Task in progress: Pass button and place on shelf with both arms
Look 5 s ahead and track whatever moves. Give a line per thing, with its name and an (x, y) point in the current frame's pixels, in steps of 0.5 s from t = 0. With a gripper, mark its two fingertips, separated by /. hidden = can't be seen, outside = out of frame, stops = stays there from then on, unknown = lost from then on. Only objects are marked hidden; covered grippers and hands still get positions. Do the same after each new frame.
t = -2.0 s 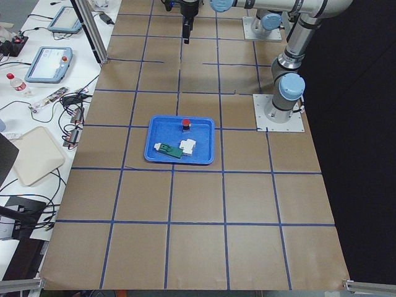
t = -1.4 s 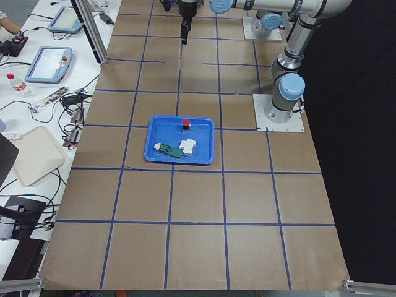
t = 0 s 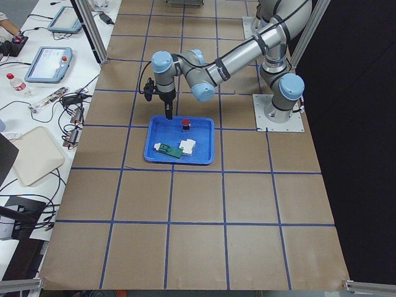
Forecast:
robot's left gripper: (171, 119)/(172, 105) (186, 131)/(185, 116) (188, 132)/(187, 118) (187, 130)/(187, 120) (187, 124)/(187, 117) (183, 91)/(182, 84) (180, 47)/(176, 41) (183, 15)/(179, 9) (185, 8)/(181, 2) (186, 1)/outside outside

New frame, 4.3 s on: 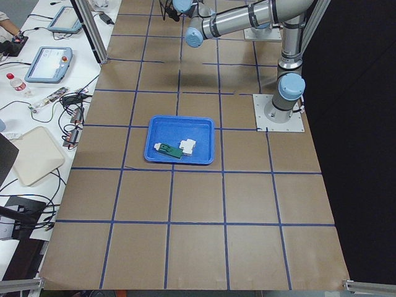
robot's left gripper: (186, 3)/outside outside outside outside outside outside outside outside outside stops

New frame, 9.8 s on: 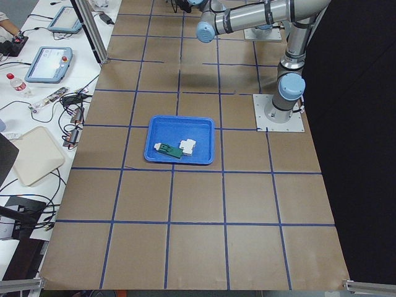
robot's left gripper: outside outside outside outside (173, 2)/outside (171, 19)/(158, 6) (187, 39)/(181, 26) (189, 45)/(193, 33) (191, 47)/(195, 35) (190, 51)/(192, 39) (189, 52)/(191, 40)

